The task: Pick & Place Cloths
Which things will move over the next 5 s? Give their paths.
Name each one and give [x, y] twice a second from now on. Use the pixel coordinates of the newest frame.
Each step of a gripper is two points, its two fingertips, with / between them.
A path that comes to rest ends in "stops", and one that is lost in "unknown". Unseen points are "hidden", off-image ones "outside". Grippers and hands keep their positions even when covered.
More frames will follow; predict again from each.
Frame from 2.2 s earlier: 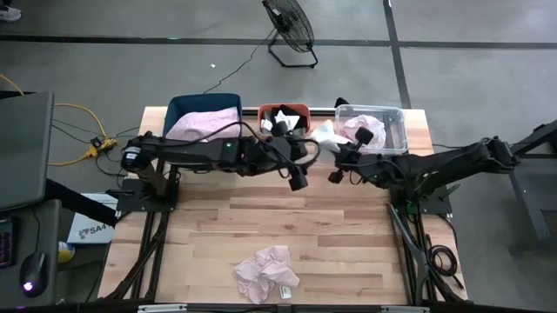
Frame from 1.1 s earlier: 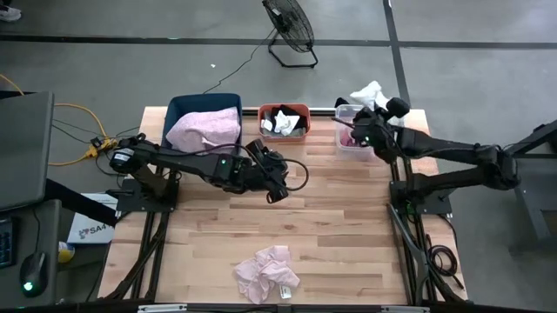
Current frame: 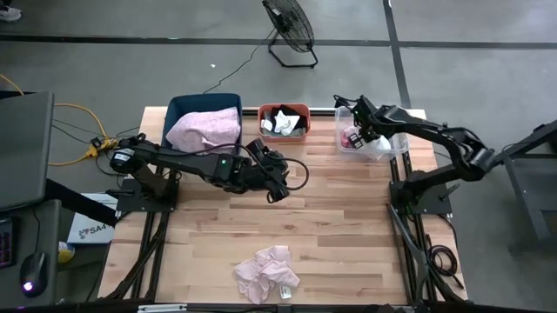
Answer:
pale pink cloth with tag: [265, 274] [265, 274] [265, 274] [265, 274] [265, 274] [265, 274] [265, 275] [266, 276] [272, 261] [287, 219] [303, 184]
robot's left gripper: [280, 154]/[289, 170] [279, 154]/[288, 170] [275, 154]/[284, 170] [261, 177]/[268, 194] [260, 222]/[261, 240] [270, 238]/[270, 256] [273, 252]/[268, 269] [274, 257]/[270, 272] [267, 259]/[266, 260] [284, 213]/[284, 213] [295, 173]/[295, 173]
robot's right gripper: [368, 134]/[369, 133] [363, 131]/[370, 127] [369, 120]/[379, 115] [372, 125]/[381, 120] [372, 140]/[379, 132] [370, 152]/[374, 142] [366, 160]/[369, 150] [363, 163]/[367, 153] [363, 166]/[366, 155] [350, 174]/[352, 162] [331, 185]/[332, 172]

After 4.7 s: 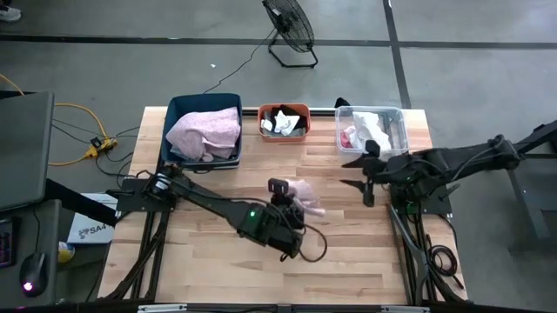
pale pink cloth with tag: [301, 198] [304, 175] [307, 165] [309, 168] [310, 171] [316, 164] [336, 141] [360, 120] [374, 115] [377, 122] [372, 132]
robot's left gripper: [293, 195]/[293, 195] [295, 165]/[295, 165] [296, 164]/[296, 164] [306, 169]/[306, 169] [305, 167]/[306, 170] [296, 157]/[300, 172] [271, 152]/[277, 165] [261, 157]/[268, 168] [278, 171]/[284, 183] [299, 172]/[303, 186] [288, 167]/[294, 181]
robot's right gripper: [341, 179]/[343, 167] [325, 188]/[326, 175] [314, 184]/[317, 164] [304, 179]/[307, 160] [308, 170]/[308, 169] [318, 164]/[318, 163] [341, 139]/[341, 138] [367, 118]/[368, 117] [384, 113]/[385, 113] [386, 113]/[387, 113] [367, 126]/[368, 126]

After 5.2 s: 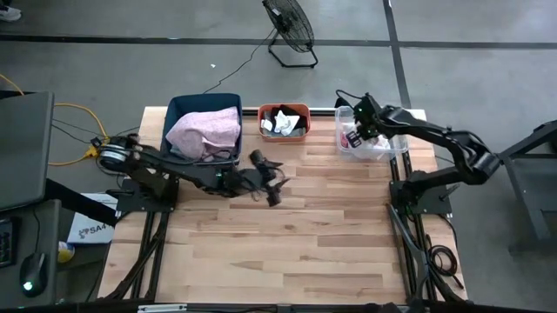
robot's left gripper: [283, 166]/[289, 180] [269, 165]/[276, 179] [261, 162]/[267, 176] [258, 159]/[265, 173] [250, 154]/[257, 168] [236, 155]/[242, 169] [231, 155]/[237, 168] [227, 151]/[235, 162] [225, 149]/[234, 160] [220, 151]/[228, 161] [219, 153]/[225, 165]
robot's right gripper: [363, 131]/[364, 130] [357, 135]/[359, 134] [354, 134]/[362, 128] [359, 130]/[368, 124] [362, 133]/[367, 126] [370, 161]/[369, 152] [361, 168]/[359, 159] [354, 177]/[352, 168] [350, 177]/[350, 169] stops

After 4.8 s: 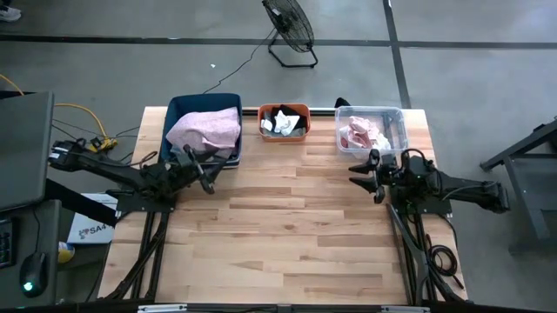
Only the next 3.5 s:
robot's left gripper: [219, 151]/[226, 163] [215, 155]/[221, 167] [219, 166]/[221, 181] [219, 172]/[220, 187] stops

